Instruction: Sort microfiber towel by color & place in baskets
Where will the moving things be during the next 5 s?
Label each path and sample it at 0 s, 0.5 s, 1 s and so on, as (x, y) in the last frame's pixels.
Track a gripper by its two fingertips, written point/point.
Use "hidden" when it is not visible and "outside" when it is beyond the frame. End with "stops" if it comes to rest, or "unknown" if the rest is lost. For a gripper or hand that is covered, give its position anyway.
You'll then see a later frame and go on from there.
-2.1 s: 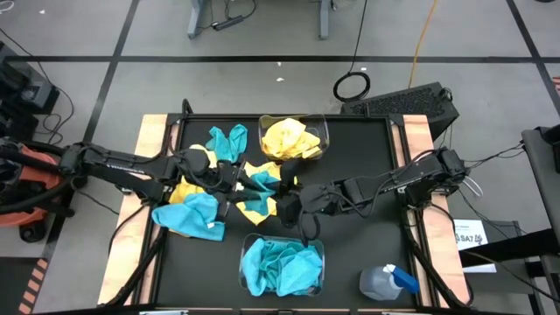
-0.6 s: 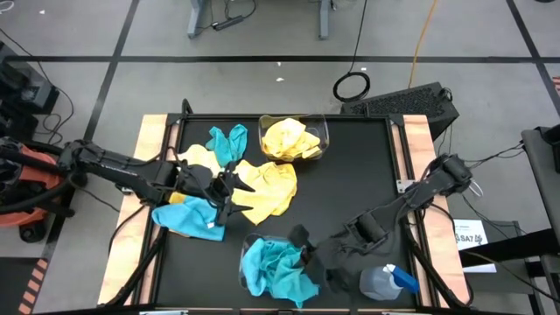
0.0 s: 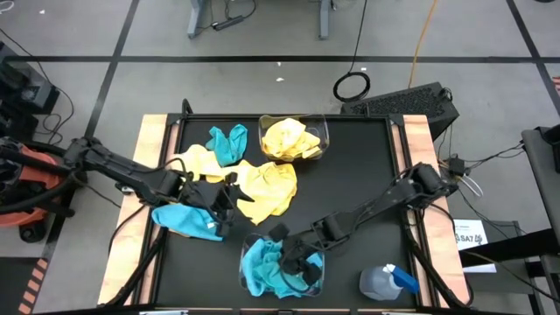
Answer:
left gripper: (250, 219)/(255, 201) (253, 220)/(257, 203) (253, 220)/(257, 203) (254, 220)/(257, 202) (256, 214)/(257, 198) (255, 214)/(257, 197) (255, 213)/(256, 196) (253, 213)/(254, 196) (237, 205)/(241, 189) (226, 192)/(238, 179) (206, 188)/(218, 179)
right gripper: (281, 262)/(285, 267) (277, 264)/(282, 270) (280, 260)/(287, 269) (283, 256)/(293, 269) (282, 255)/(293, 272) (277, 263)/(286, 275) (273, 270)/(279, 277) (281, 270)/(287, 277) (288, 261)/(295, 273) (298, 258)/(305, 272) (307, 261)/(313, 275)

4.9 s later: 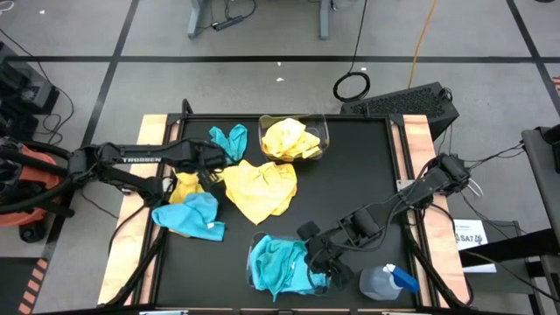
pale yellow microfiber towel: (201, 164) (201, 164) (199, 166) (199, 167) (217, 158) (236, 162) (249, 170) (254, 178) (258, 186) (265, 176) (282, 143)
left gripper: (208, 189)/(220, 179) (198, 185)/(208, 176) (196, 186)/(205, 180) (198, 186)/(204, 183) (201, 170)/(205, 167) (217, 163)/(220, 160) (233, 164)/(235, 161) (243, 175)/(245, 171) (254, 186)/(255, 182) (255, 178)/(257, 174) (242, 181)/(257, 170)
right gripper: (305, 258)/(312, 272) (312, 270)/(318, 285) (315, 274)/(320, 289) (316, 274)/(320, 290) (300, 242)/(303, 257) (280, 204)/(281, 219) (268, 180)/(267, 196) (267, 178)/(266, 195) (265, 175)/(265, 194) (269, 170)/(269, 177) (288, 143)/(289, 149)

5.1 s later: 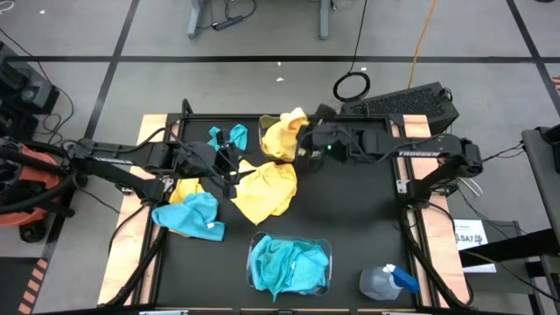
left gripper: (239, 183)/(257, 170) (247, 186)/(254, 172) (253, 191)/(252, 175) (253, 194)/(252, 179) (253, 194)/(252, 179) (253, 197)/(253, 180) (254, 201)/(254, 184) (256, 214)/(257, 196) (258, 227)/(260, 208) stops
right gripper: (293, 137)/(294, 143) (296, 141)/(297, 146) (297, 144)/(299, 148) (296, 146)/(298, 151) (305, 142)/(307, 154) (304, 147)/(307, 156) (302, 151)/(306, 158) (300, 152)/(304, 158) (298, 152)/(303, 158) (308, 164)/(314, 172) (322, 178)/(327, 191)

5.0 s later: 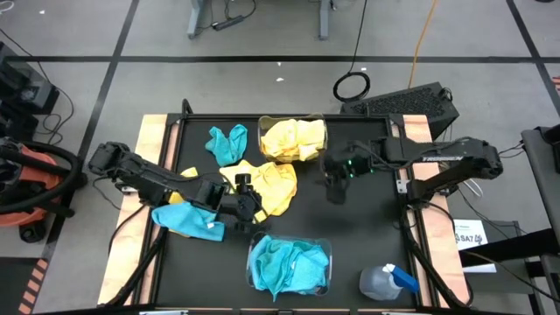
golden yellow towel with tag: (270, 192) (270, 192) (269, 192) (270, 198) (271, 207) (267, 207) stops
left gripper: (256, 226)/(260, 210) (251, 220)/(255, 204) (248, 213)/(250, 208) (240, 212)/(242, 208) (240, 214)/(242, 209) (241, 214)/(243, 209) (242, 219)/(246, 209) (248, 225)/(252, 210) (253, 227)/(258, 212) (259, 230)/(263, 214) (260, 229)/(264, 214)
right gripper: (322, 178)/(327, 191) (323, 192)/(325, 207) (325, 200)/(326, 216) (319, 200)/(320, 215) (307, 191)/(305, 207) (302, 188)/(300, 203) (302, 188)/(300, 204) (302, 191)/(300, 206) (300, 194)/(298, 209) (299, 197)/(297, 212) (297, 199)/(297, 214)

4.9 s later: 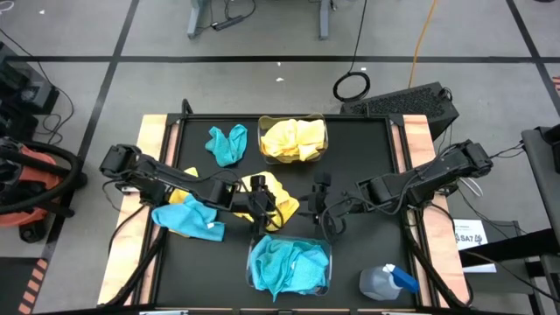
yellow microfiber towel: (259, 195) (258, 195) (257, 194) (258, 195) (261, 205) (258, 210) (258, 207) (260, 183) (265, 155) (275, 141) (282, 139)
left gripper: (261, 230)/(264, 214) (259, 222)/(262, 212) (255, 216)/(256, 211) (250, 210)/(253, 206) (262, 198)/(265, 193) (264, 202)/(267, 197) (262, 204)/(264, 197) (251, 210)/(252, 198) (246, 210)/(250, 194) (245, 215)/(250, 194) (246, 222)/(250, 203)
right gripper: (297, 199)/(297, 214) (297, 199)/(297, 214) (297, 199)/(296, 214) (285, 190)/(287, 204) (274, 189)/(276, 204) (260, 192)/(264, 204) (260, 190)/(263, 195) (266, 170)/(268, 175) (275, 151)/(277, 155) (281, 143)/(285, 147) (283, 145)/(288, 148)

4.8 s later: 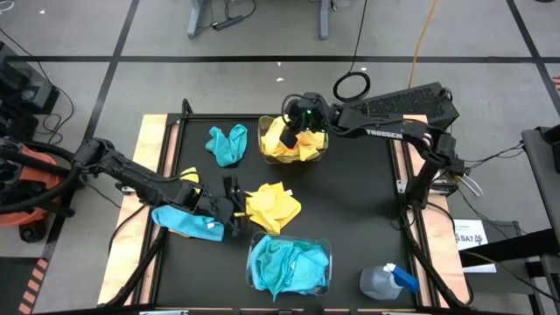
left gripper: (246, 220)/(250, 196) (246, 226)/(250, 213) (245, 226)/(248, 215) (244, 227)/(248, 217) (245, 221)/(248, 210) (249, 206)/(253, 196) (258, 174)/(266, 162) (260, 158)/(269, 146) (261, 149)/(266, 142) (264, 148)/(269, 142) (268, 149)/(272, 143)
right gripper: (284, 143)/(289, 146) (282, 148)/(286, 151) (280, 149)/(285, 152) (288, 148)/(293, 151) (289, 150)/(295, 153) (290, 152)/(295, 155) (290, 152)/(295, 156) (293, 153)/(298, 156) (297, 154)/(303, 157) (292, 151)/(297, 155) (283, 148)/(289, 151)

